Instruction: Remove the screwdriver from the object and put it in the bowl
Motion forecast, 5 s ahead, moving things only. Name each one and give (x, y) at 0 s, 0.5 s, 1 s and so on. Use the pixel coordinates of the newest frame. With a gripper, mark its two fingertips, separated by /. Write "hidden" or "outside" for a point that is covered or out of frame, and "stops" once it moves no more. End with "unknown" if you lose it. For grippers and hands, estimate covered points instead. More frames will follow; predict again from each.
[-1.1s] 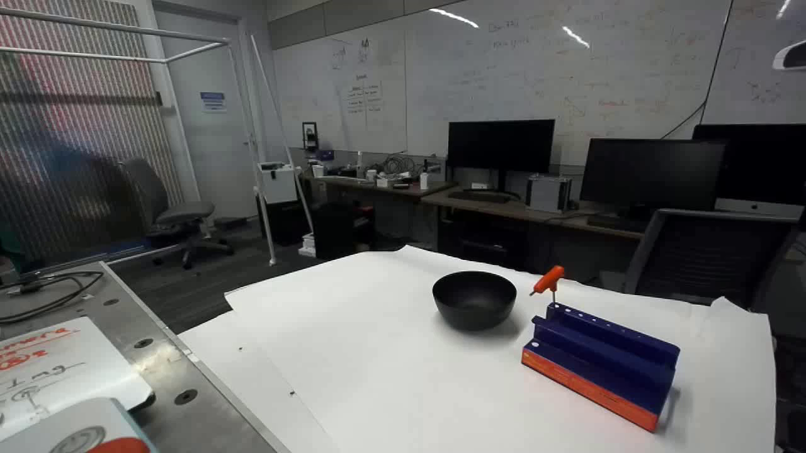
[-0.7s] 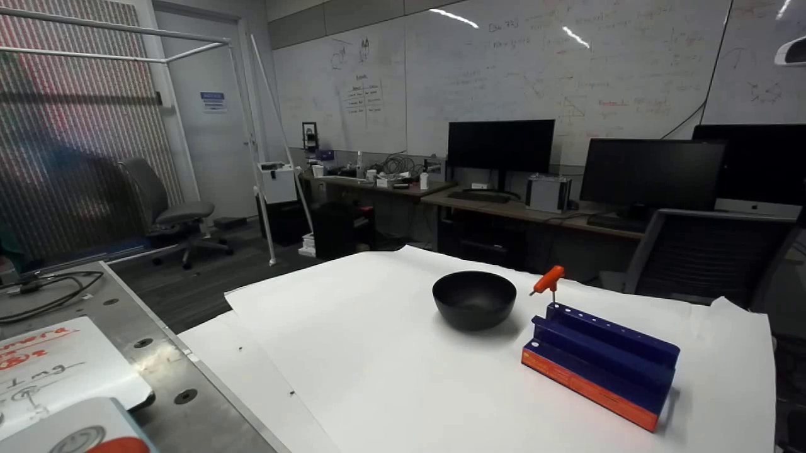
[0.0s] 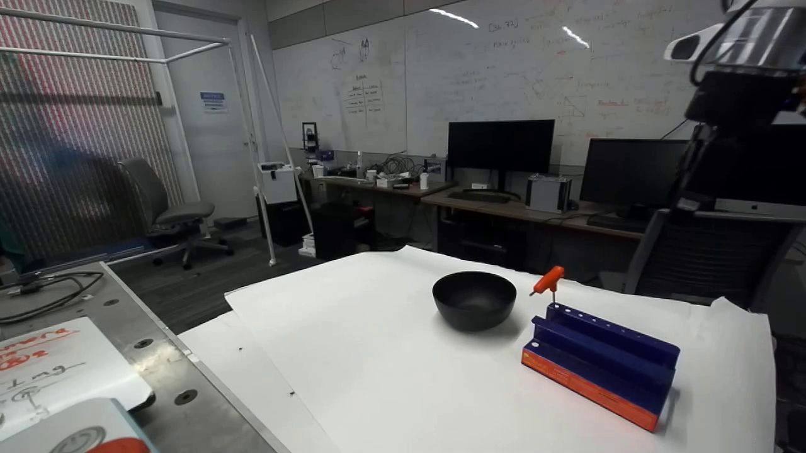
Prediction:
orange T-handle screwdriver: (550, 297) (550, 297) (550, 297) (550, 297) (551, 297) (552, 280) (552, 245) (551, 213) (523, 239) (495, 265) (476, 286)
black robot gripper: (678, 223)/(671, 211) (569, 249)/(578, 240) (533, 268)/(566, 260) (521, 285)/(567, 277) (533, 288)/(563, 283) (545, 270)/(558, 267) (546, 233)/(559, 230) (546, 201)/(558, 198) (516, 232)/(528, 227) (486, 263)/(497, 257) (463, 290)/(477, 281)

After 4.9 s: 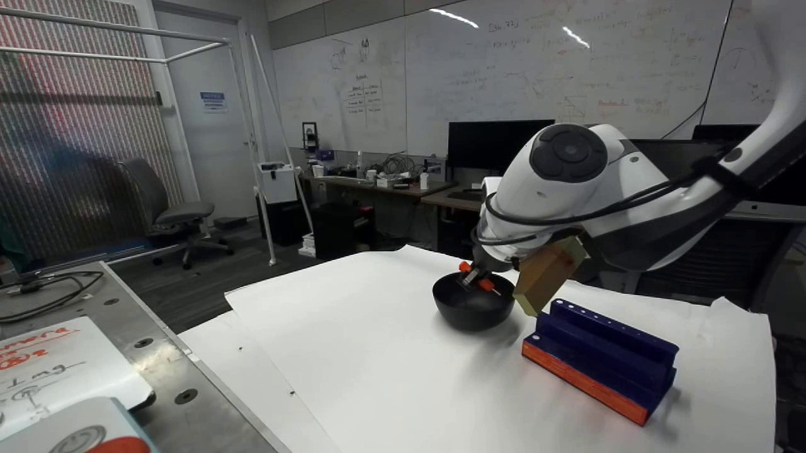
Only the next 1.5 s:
orange T-handle screwdriver: (475, 284) (481, 292) (487, 300) (491, 306)
black robot gripper: (463, 286)/(475, 278) (463, 303)/(483, 288) (463, 321)/(491, 299) (463, 335)/(497, 307)

